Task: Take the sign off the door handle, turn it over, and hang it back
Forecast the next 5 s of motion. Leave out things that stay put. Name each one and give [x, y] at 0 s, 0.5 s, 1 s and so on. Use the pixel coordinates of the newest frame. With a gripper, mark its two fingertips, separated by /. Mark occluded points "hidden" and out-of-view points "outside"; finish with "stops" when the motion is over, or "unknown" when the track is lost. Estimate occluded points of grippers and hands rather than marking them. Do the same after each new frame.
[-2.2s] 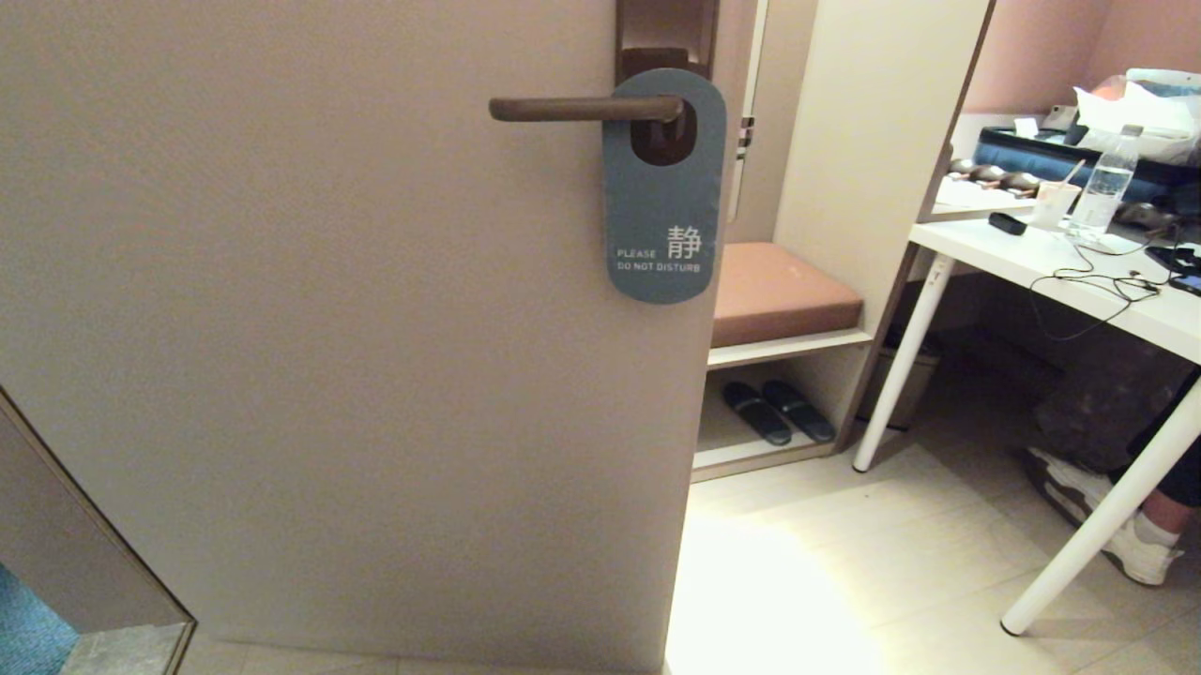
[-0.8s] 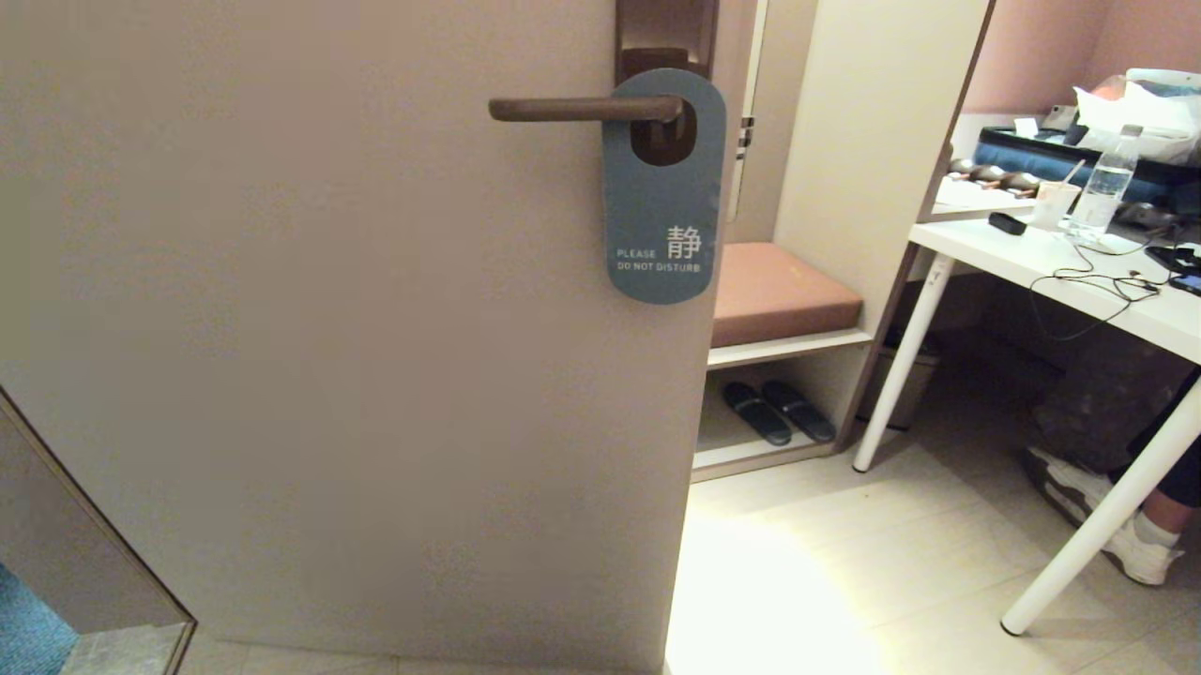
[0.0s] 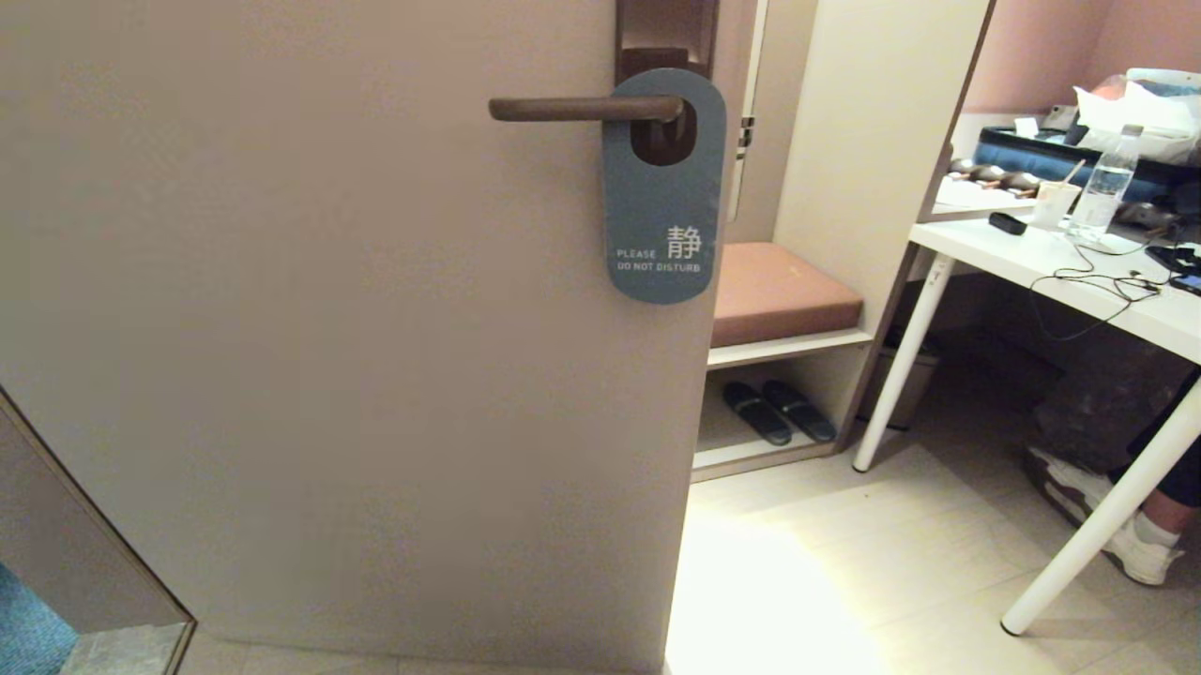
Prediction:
robot's right gripper: outside [1179, 306]/[1182, 306] [993, 289]/[994, 289] [835, 230]/[835, 229] [771, 264]/[778, 242] [744, 269]/[757, 223] [720, 273]/[728, 224] [703, 284]/[709, 234] [667, 288]/[675, 234] [652, 277]/[662, 223] [635, 277]/[646, 223]

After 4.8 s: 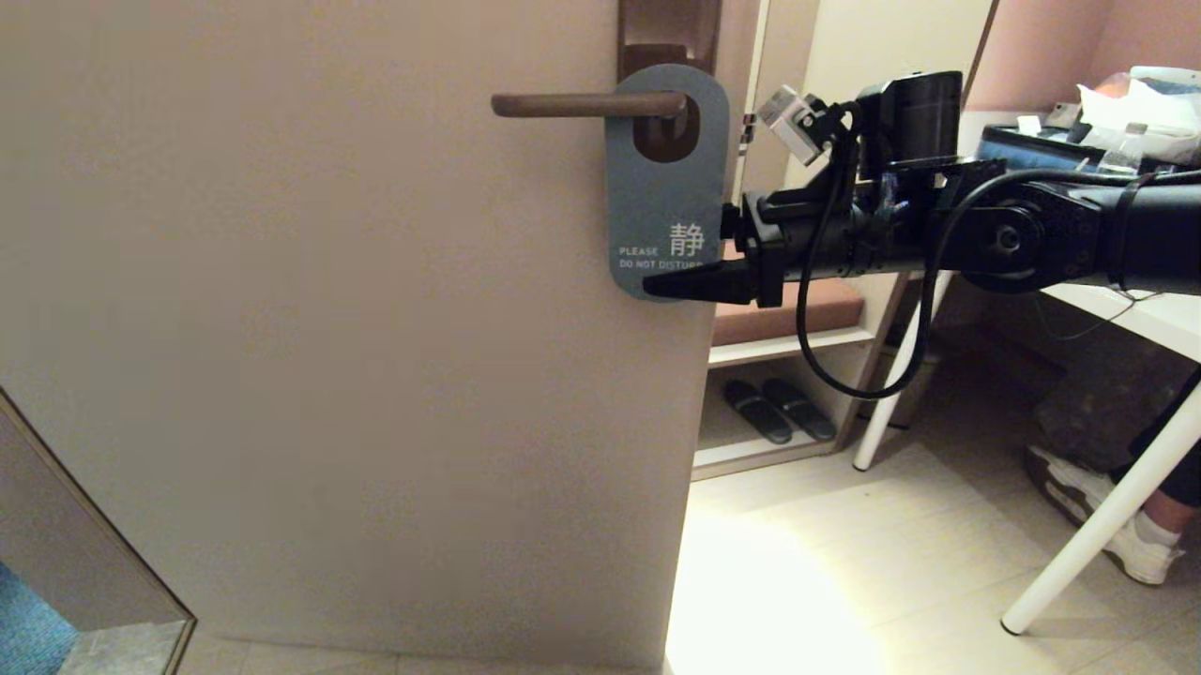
blue do-not-disturb sign: [664, 188] [664, 188] [664, 188] [664, 190] [662, 190] [658, 188] [644, 182] [628, 175] [605, 167] [582, 165] [572, 176]
robot's right gripper: [643, 276]/[654, 223] [627, 281]/[639, 225] [627, 279]/[638, 223] [630, 255]/[637, 231] [634, 239]/[635, 237] [629, 238]/[629, 237] [619, 231]/[620, 229] [603, 228]/[605, 226] [575, 223]/[577, 222] [544, 213]/[547, 212] [552, 224]/[555, 223]

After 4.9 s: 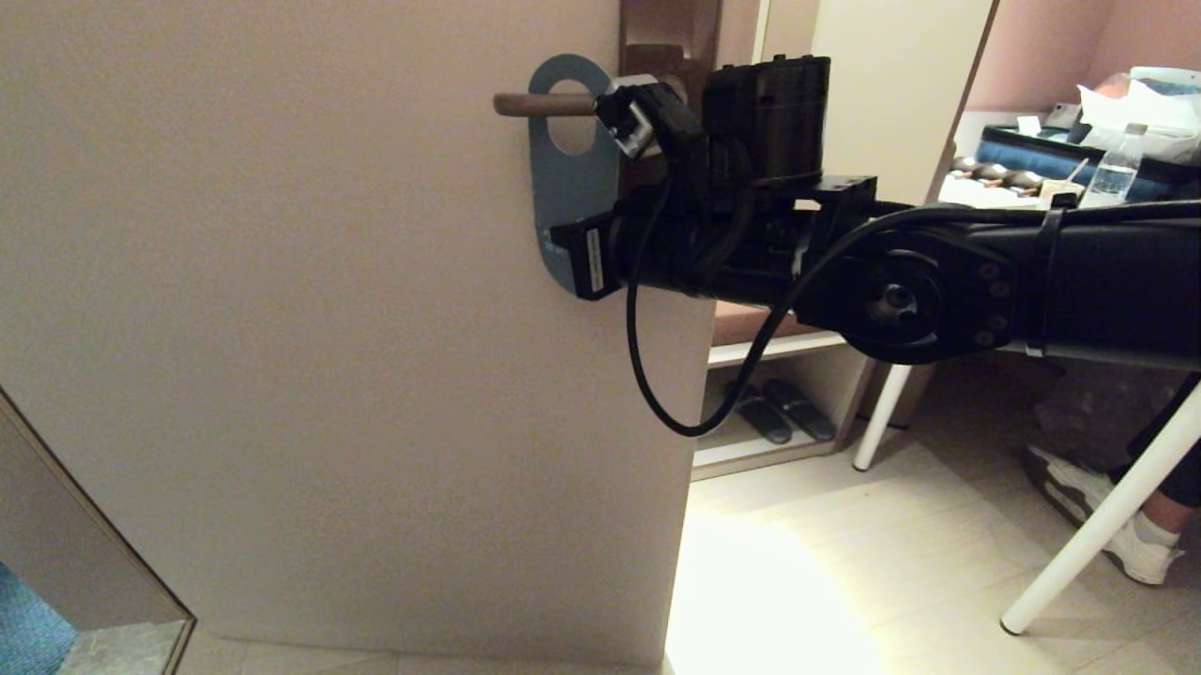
blue do-not-disturb sign: [576, 178] [560, 171] [549, 154] [534, 164] [526, 172] [523, 172] [514, 157] [491, 175] [515, 223] [617, 235] [775, 236]
robot's right gripper: [551, 225]/[554, 224] [538, 222]/[541, 221] [522, 201]/[525, 200] [503, 211]/[507, 210] [497, 218]/[500, 217] [496, 223]/[499, 223] [489, 200]/[493, 199] [473, 219]/[477, 218] [499, 269]/[502, 268] [587, 294]/[591, 292] [699, 311]/[702, 309]

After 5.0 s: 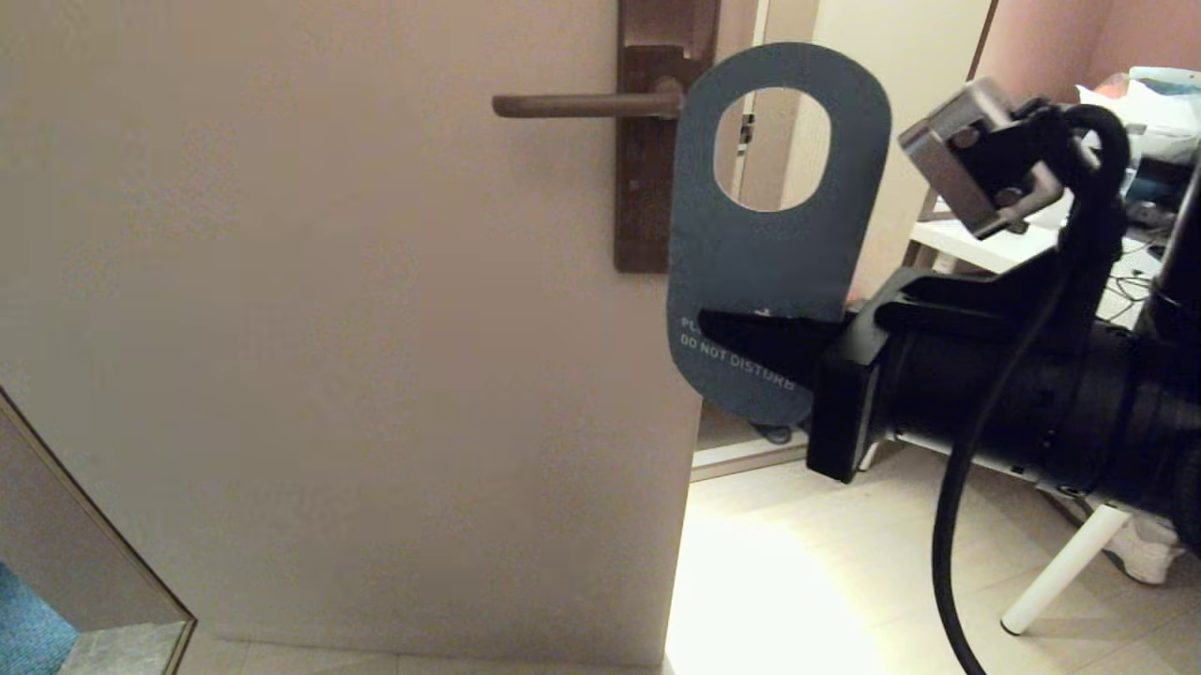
blue do-not-disturb sign: [775, 236] [848, 302] [876, 386] [874, 411] [859, 408] [826, 382] [789, 390] [737, 414] [694, 409] [663, 398] [649, 398]
robot's left gripper: outside outside outside outside outside [47, 521]/[49, 521] [261, 462]/[262, 463] [410, 437]/[411, 439] [466, 388]/[488, 409] [482, 359]/[525, 393] [505, 372]/[557, 418]
robot's right gripper: [699, 311]/[702, 309] [732, 409]/[733, 405] [762, 488]/[763, 482] [770, 519]/[771, 514] [761, 504]/[762, 499] [735, 456]/[736, 452] [713, 470]/[714, 466] [672, 513]/[672, 508] [640, 487]/[641, 483] [611, 470]/[612, 466] [601, 492]/[602, 488]

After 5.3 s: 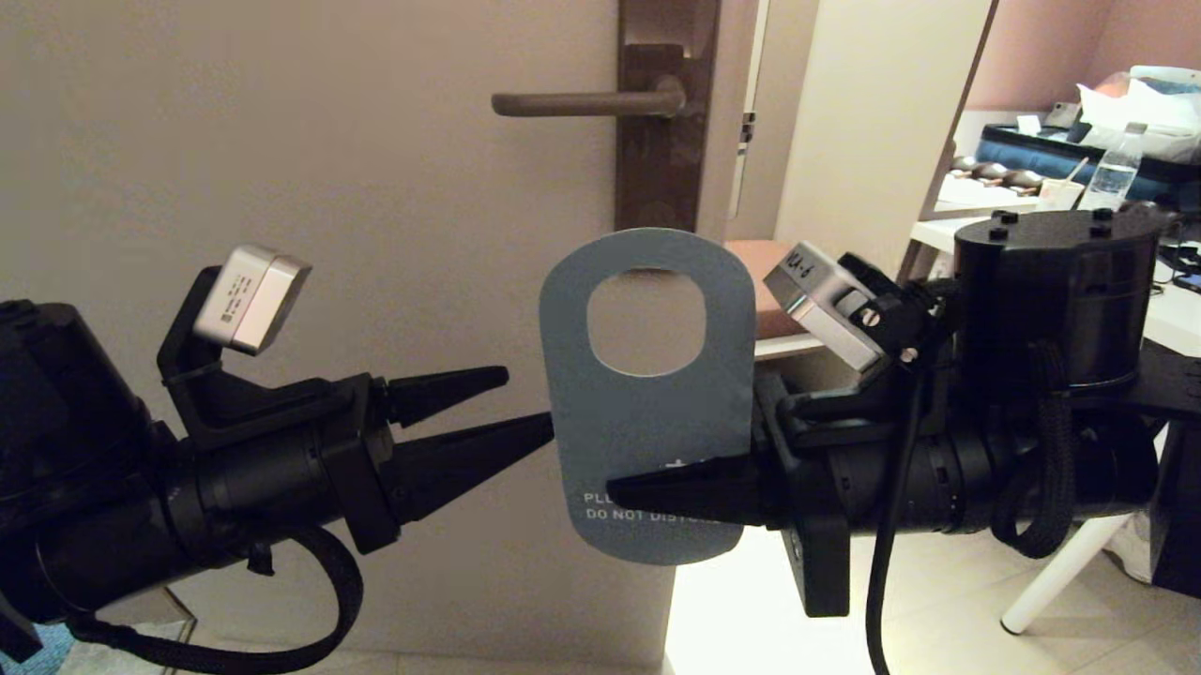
blue do-not-disturb sign: [651, 398] [675, 391] [670, 431] [652, 435] [606, 427] [580, 436] [576, 437] [574, 438] [572, 439] [570, 443] [570, 456]
robot's left gripper: [503, 380]/[557, 429] [493, 389]/[545, 447] [516, 396]/[570, 475] [555, 384]/[616, 483] [584, 391]/[653, 503] [601, 396]/[676, 515] [608, 418]/[682, 548] [617, 428]/[696, 572] [629, 438]/[711, 591] [631, 433]/[711, 586] [657, 482]/[675, 518]
robot's right gripper: [606, 482]/[607, 478] [627, 475]/[628, 471] [626, 518]/[627, 514] [610, 528]/[611, 523] [564, 522]/[564, 517] [544, 531]/[545, 526] [540, 524]/[540, 520] [538, 528]/[539, 523] [533, 540]/[533, 534] [527, 554]/[528, 548] [527, 559]/[528, 553]

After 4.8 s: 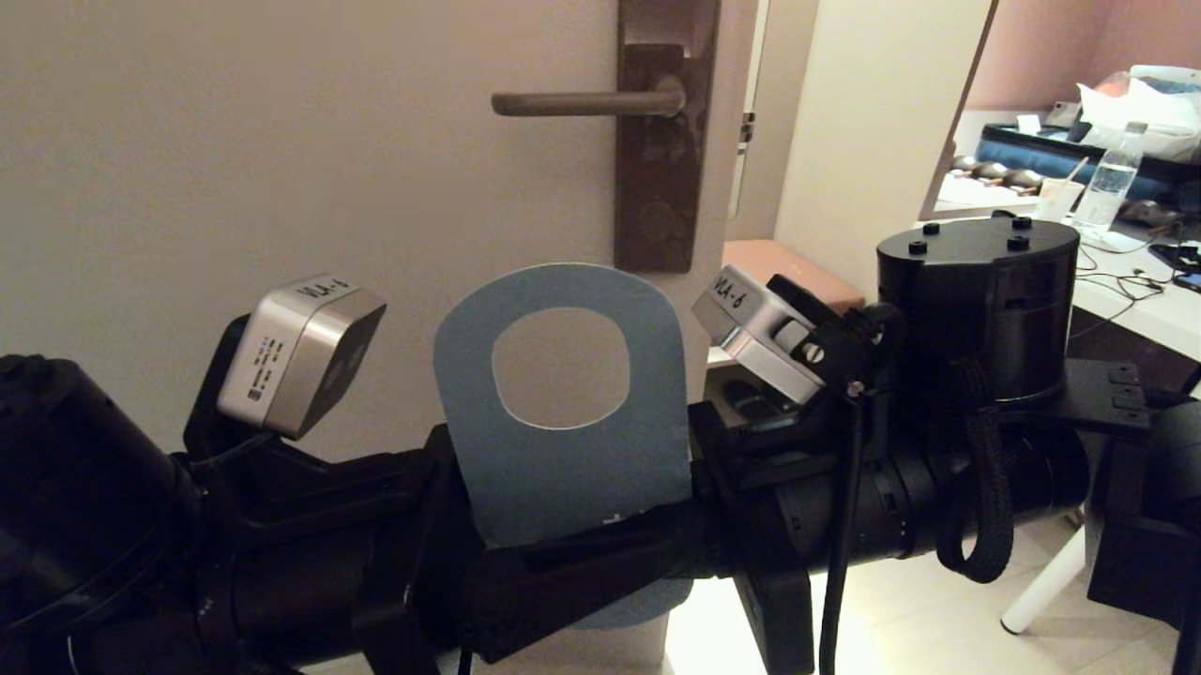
blue do-not-disturb sign: [569, 446] [571, 466] [569, 465] [544, 437] [519, 409] [483, 415] [442, 435] [407, 434] [384, 418] [373, 424] [364, 426]
robot's left gripper: [645, 460]/[689, 545] [667, 499]/[678, 520] [668, 502]/[679, 523] [650, 479]/[660, 498] [600, 430]/[608, 443] [576, 423]/[584, 435] [524, 433]/[531, 446] [489, 440]/[496, 452] [457, 419]/[464, 430] [452, 425]/[459, 436] [445, 427]/[452, 438]
robot's right gripper: [527, 558]/[528, 552] [527, 559]/[528, 553] [519, 613]/[533, 507] outside/[573, 526] [669, 615]/[674, 482] [752, 587]/[751, 510] [844, 472]/[845, 470] [996, 546]/[997, 544] [1109, 615]/[1110, 614] [1192, 666]/[1195, 666] outside

